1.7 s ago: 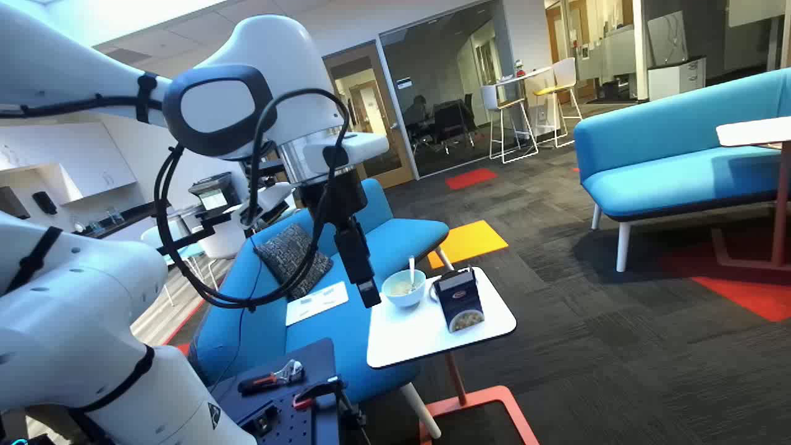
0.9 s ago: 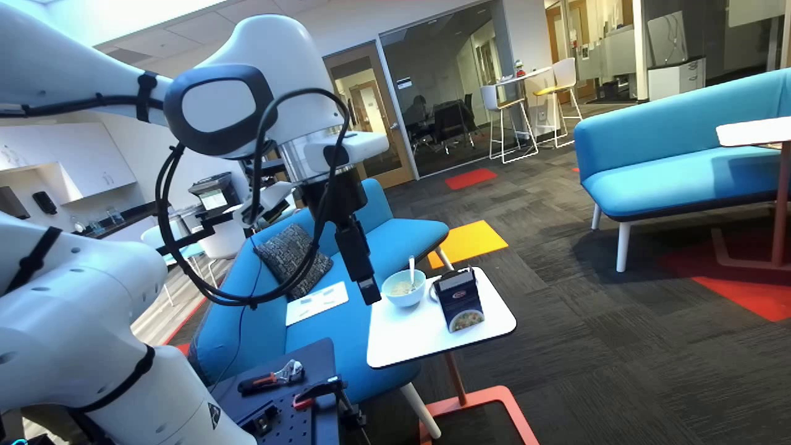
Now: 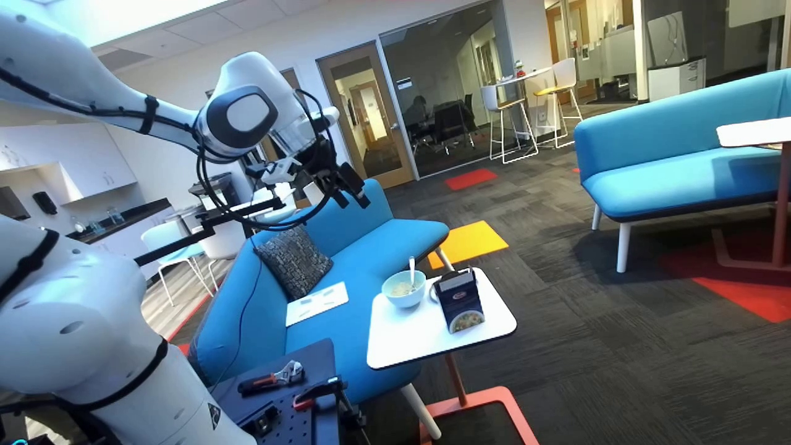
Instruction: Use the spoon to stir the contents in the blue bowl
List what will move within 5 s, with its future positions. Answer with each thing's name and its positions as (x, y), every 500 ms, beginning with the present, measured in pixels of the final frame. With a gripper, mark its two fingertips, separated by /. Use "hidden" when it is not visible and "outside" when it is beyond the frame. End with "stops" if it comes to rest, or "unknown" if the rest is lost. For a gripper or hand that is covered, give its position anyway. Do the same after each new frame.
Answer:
gripper: (367, 204)/(347, 204) (369, 205)/(349, 204) (371, 229)/(358, 218) (368, 240)/(363, 223) (370, 237)/(365, 218) (378, 246)/(382, 225) (381, 258)/(393, 238) (383, 251)/(394, 230) (385, 251)/(403, 233) (388, 262)/(410, 250) (390, 265)/(414, 256)

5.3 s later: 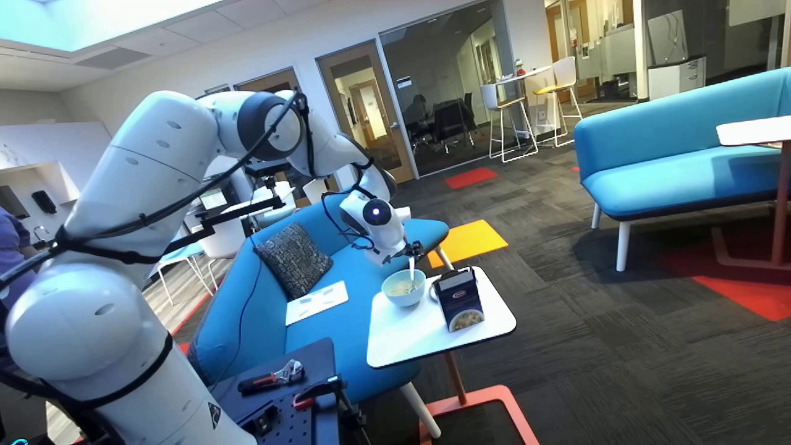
gripper: (391, 262)/(416, 258) (389, 261)/(413, 260) (395, 262)/(419, 262) (396, 265)/(417, 265) (407, 267)/(415, 267) (414, 263)/(418, 263) (416, 245)/(420, 245) (412, 260)/(416, 260) (405, 264)/(409, 263) (390, 261)/(395, 260) (387, 255)/(392, 254)

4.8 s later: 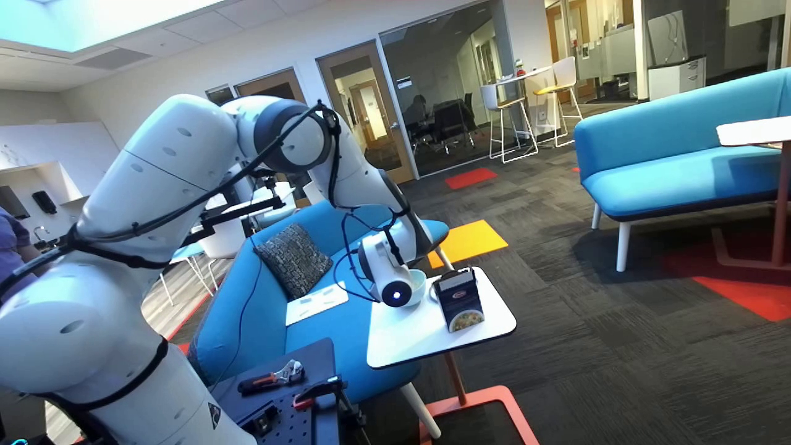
gripper: (388, 257)/(392, 256) (386, 253)/(391, 252) (388, 251)/(392, 250) (394, 256)/(398, 254) (406, 252)/(410, 251) (413, 259)/(418, 258) (403, 264)/(407, 263) (405, 255)/(409, 254) (403, 249)/(407, 247) (398, 252)/(402, 250) (395, 253)/(399, 252)

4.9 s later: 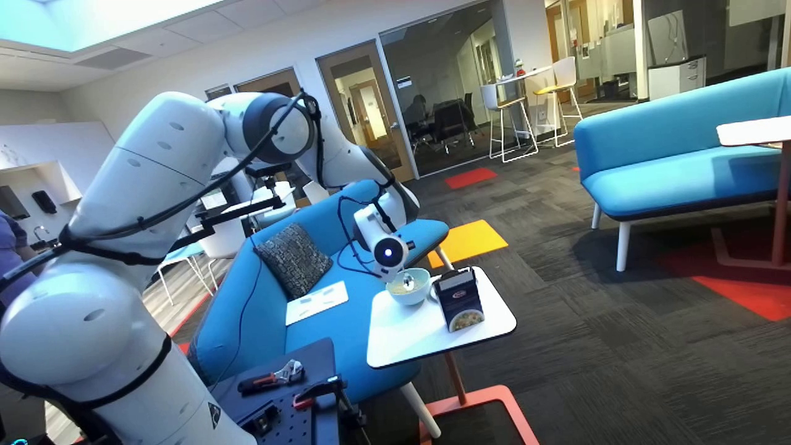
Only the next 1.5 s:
gripper: (395, 254)/(399, 252) (395, 256)/(405, 253) (393, 265)/(415, 254) (389, 275)/(410, 259)

